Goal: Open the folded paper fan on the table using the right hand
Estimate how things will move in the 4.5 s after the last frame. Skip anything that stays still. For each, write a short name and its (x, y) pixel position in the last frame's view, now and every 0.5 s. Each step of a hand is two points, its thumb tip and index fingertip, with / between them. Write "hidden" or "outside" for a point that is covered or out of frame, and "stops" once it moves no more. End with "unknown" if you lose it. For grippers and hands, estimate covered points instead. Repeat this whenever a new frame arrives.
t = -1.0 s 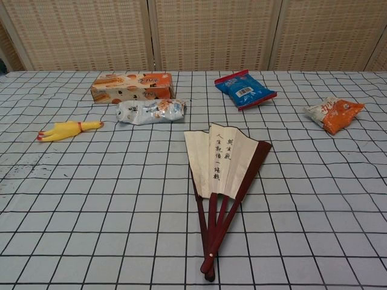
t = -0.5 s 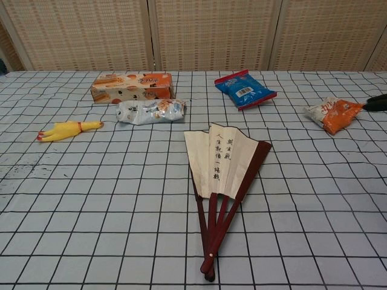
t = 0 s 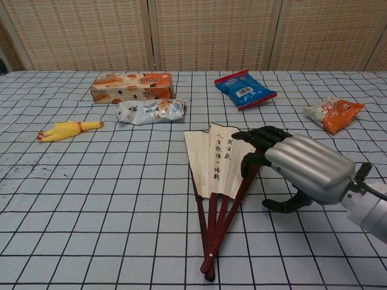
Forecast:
paper folding fan with dark red ribs: (222, 180) (222, 180) (201, 158) (144, 108) (102, 83) (103, 86) (120, 84) (150, 91) (142, 135) (196, 185)
right robot hand: (264, 203)/(244, 176) (243, 199)/(231, 181) (222, 163)/(220, 154) (173, 102)/(175, 92) (124, 76)/(127, 64) (119, 77)/(123, 65) (134, 62)/(138, 48) (197, 56)/(195, 42) (236, 122)/(212, 111) (323, 215)/(295, 169)
left robot hand: outside outside outside outside (43, 137)/(66, 97) (90, 121)/(87, 105) (70, 101)/(64, 83) (22, 103)/(28, 80) (12, 152)/(29, 107) (2, 175)/(16, 131)

